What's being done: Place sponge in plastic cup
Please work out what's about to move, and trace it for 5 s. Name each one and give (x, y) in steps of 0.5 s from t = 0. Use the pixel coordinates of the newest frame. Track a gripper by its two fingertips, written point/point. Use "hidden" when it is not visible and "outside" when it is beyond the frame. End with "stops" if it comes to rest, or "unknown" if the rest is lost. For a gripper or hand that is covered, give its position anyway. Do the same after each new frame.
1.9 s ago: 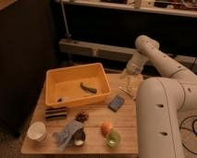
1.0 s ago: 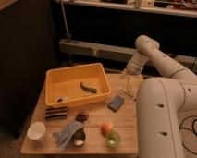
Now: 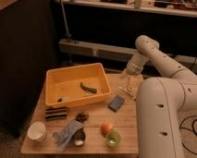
robot's right gripper: (126, 92)/(119, 80) (126, 92)/(119, 80) (126, 92)/(119, 80) (126, 92)/(119, 80) (126, 92)/(119, 80) (129, 96)/(118, 80) (130, 96)/(118, 79) (129, 102)/(114, 89) (127, 105)/(112, 92) (124, 108)/(110, 95) (122, 108)/(108, 97)

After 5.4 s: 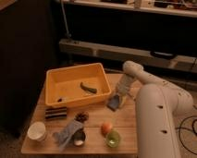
blue sponge: (114, 103) (117, 102) (120, 103) (121, 109) (120, 110) (117, 117) (115, 129) (114, 139) (113, 138) (112, 136) (112, 134)
robot's right gripper: (117, 107)/(108, 100) (113, 101)/(112, 100) (119, 102)/(118, 101) (119, 108)/(118, 107) (117, 109)/(116, 108) (115, 115)/(114, 114) (111, 128)/(110, 127) (111, 136)/(110, 135) (109, 136)/(106, 134) (116, 140)/(100, 130) (122, 138)/(100, 124)

